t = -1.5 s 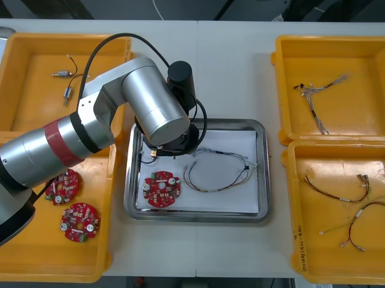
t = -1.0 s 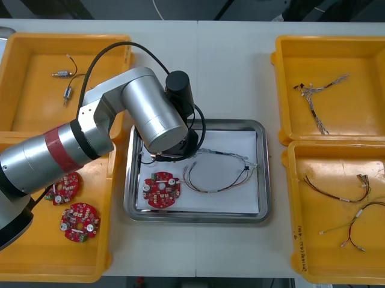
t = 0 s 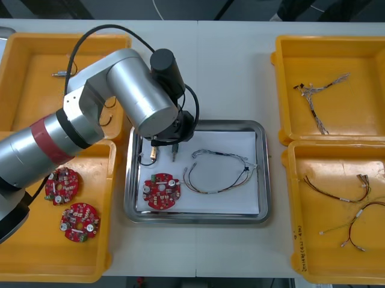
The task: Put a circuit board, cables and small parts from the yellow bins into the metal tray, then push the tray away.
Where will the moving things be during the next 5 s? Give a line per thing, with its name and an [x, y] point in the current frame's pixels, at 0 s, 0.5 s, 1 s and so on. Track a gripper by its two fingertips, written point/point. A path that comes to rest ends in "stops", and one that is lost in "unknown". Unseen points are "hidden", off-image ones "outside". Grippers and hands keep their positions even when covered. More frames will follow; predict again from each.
robot's left gripper: [186, 135]/[167, 135] [173, 115]/[152, 116] [133, 96]/[110, 99] [84, 105]/[60, 108] [51, 118]/[28, 121] [31, 119]/[8, 121] [29, 125]/[6, 129] [27, 131]/[4, 132] [23, 142]/[0, 144] [19, 147]/outside [19, 147]/outside
robot's right gripper: outside [365, 167]/outside [317, 162]/[336, 154] [266, 175]/[280, 158] [227, 194]/[232, 171] [213, 209]/[213, 187] [210, 219]/[209, 197] [204, 228]/[204, 206] [198, 232]/[199, 211] stops

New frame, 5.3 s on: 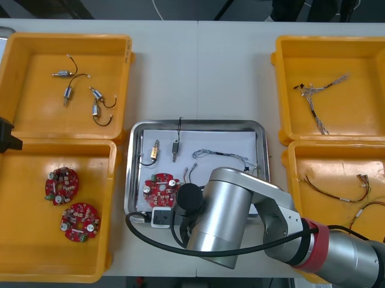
metal tray lined with paper: [198, 172] [197, 168] [197, 153] [198, 138] [200, 121] [201, 106] [201, 92] [201, 80] [201, 72] [201, 64] [201, 59]
small silver motor with wire: [176, 145] [176, 142] [176, 130] [177, 117] [178, 102] [180, 87] [183, 73] [183, 61] [183, 53] [182, 45] [182, 39]
small gold-tinted motor with wire: [153, 154] [153, 151] [153, 139] [154, 127] [157, 111] [159, 95] [161, 81] [162, 69] [162, 62] [162, 54] [162, 48]
round red circuit board: [162, 191] [161, 187] [163, 174] [165, 160] [167, 143] [168, 125] [169, 111] [169, 98] [170, 90] [170, 81] [170, 75]
grey cable harness: [224, 156] [224, 154] [223, 139] [223, 125] [224, 110] [225, 96] [226, 83] [225, 72] [225, 64] [224, 56] [223, 50]
multicoloured cable harness: [217, 182] [217, 179] [217, 165] [218, 150] [219, 132] [219, 117] [220, 107] hidden hidden [218, 71] [218, 68]
robot's right gripper: [196, 233]/[197, 213] [195, 220]/[196, 213] [199, 204]/[199, 197] [201, 187]/[201, 182] [202, 166]/[202, 161] [202, 149]/[202, 144] [201, 134]/[201, 129] [199, 119]/[200, 115] [200, 110]/[200, 105] [200, 100]/[201, 96] [200, 96]/[200, 91]

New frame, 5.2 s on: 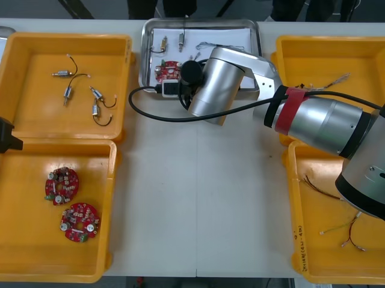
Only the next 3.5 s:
robot's right gripper: [200, 92]/[200, 88] [199, 98]/[200, 81] [199, 105]/[203, 86] [217, 114]/[229, 96] [255, 118]/[274, 107] [323, 125]/[345, 121] [365, 147]/outside [371, 153]/outside

